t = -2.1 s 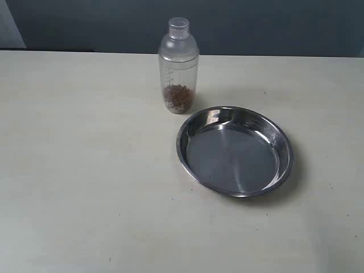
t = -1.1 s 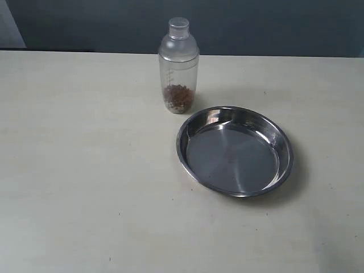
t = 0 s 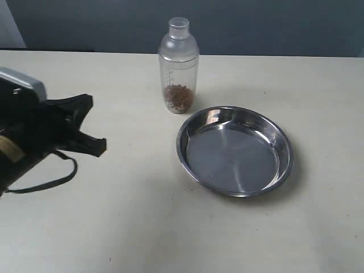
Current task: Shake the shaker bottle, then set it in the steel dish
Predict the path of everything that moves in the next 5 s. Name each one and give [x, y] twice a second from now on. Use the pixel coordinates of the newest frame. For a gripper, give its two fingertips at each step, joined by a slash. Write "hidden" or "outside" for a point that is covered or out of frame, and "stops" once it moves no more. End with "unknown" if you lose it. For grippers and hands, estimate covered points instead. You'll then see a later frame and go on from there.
robot's left gripper: [91, 96]/[92, 96] [135, 91]/[162, 105] [140, 86]/[172, 104] [159, 61]/[190, 76] [159, 68]/[191, 81] [165, 71]/[195, 83] [167, 66]/[197, 79] [163, 69]/[196, 83] [167, 74]/[197, 92] [165, 62]/[197, 75] [165, 63]/[197, 75]

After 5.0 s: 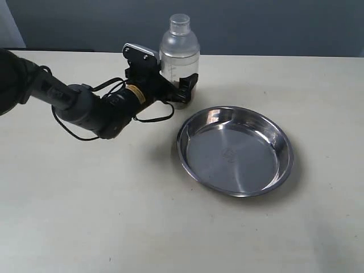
clear plastic shaker bottle: [180, 63] [179, 61] [179, 61] [181, 61] [183, 60] [185, 60] [181, 62] [136, 56] [97, 49] [61, 42] [46, 43]
robot's left gripper: [165, 63]/[197, 75] [166, 62]/[199, 74] [170, 64]/[201, 74] [172, 57]/[204, 69] [175, 66]/[205, 79] [179, 65]/[205, 77] [181, 70]/[207, 82] [133, 65]/[161, 75] outside/[113, 7] [15, 79]/[64, 84] [53, 101]/[98, 117]

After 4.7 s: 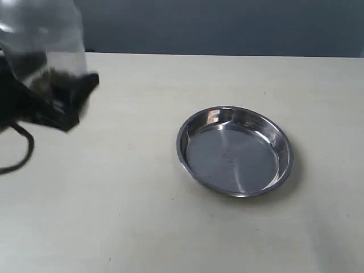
clear plastic shaker bottle: [47, 40] [45, 45] [43, 51] [42, 57] [61, 119] [35, 92] [39, 88] [47, 82] [79, 82] [75, 96] [74, 105]
robot's left gripper: [43, 50]/[92, 70] [43, 60]/[94, 78] [51, 108]/[98, 126] [43, 71]/[95, 93] [9, 108]/[60, 109] [45, 105]/[91, 115] [49, 78]/[96, 91] [51, 82]/[96, 96] [63, 64]/[111, 82] [65, 96]/[111, 115] [64, 137]/[108, 156]

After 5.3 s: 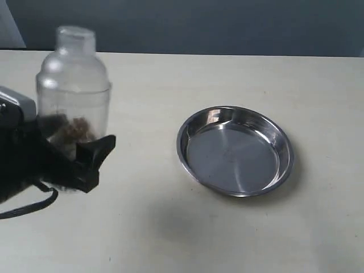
clear plastic shaker bottle: [73, 111] [98, 74] [59, 26] [66, 104] [67, 110] [78, 83] [97, 80] [71, 71] [41, 41] [50, 80] [56, 98]
robot's left gripper: [69, 109]/[114, 130] [87, 72]/[135, 100] [54, 29]/[110, 52] [33, 27]/[91, 44] [37, 42]/[93, 63] [9, 19]/[72, 38] [68, 86]/[114, 105] [42, 80]/[91, 86] [56, 131]/[101, 141] [64, 69]/[113, 89] [63, 140]/[106, 152]

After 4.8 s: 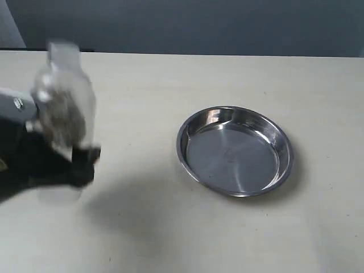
clear plastic shaker bottle: [63, 122] [47, 61] [11, 0] [54, 8] [95, 53] [96, 122] [54, 71] [66, 88] [58, 24] [63, 18] [60, 33]
robot's left gripper: [52, 125]/[98, 137] outside/[55, 6] outside [61, 30]/[115, 50] [94, 117]/[136, 139] [73, 130]/[117, 146] [44, 79]/[96, 91] [15, 1]/[77, 13] outside [35, 39]/[91, 52] [75, 121]/[119, 136]

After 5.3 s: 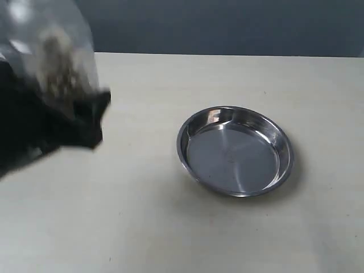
clear plastic shaker bottle: [54, 57] [77, 102] [78, 116] [67, 88] [48, 46] [65, 48] [103, 55] [142, 50] [195, 78] [231, 90] [231, 105]
robot's left gripper: [57, 83]/[108, 98] [29, 15]/[88, 25] outside outside outside/[96, 10] [72, 12]/[129, 39] [117, 80]/[162, 102] [151, 69]/[193, 90] [199, 82]/[237, 102] [226, 94]/[259, 118] [226, 108]/[257, 132]

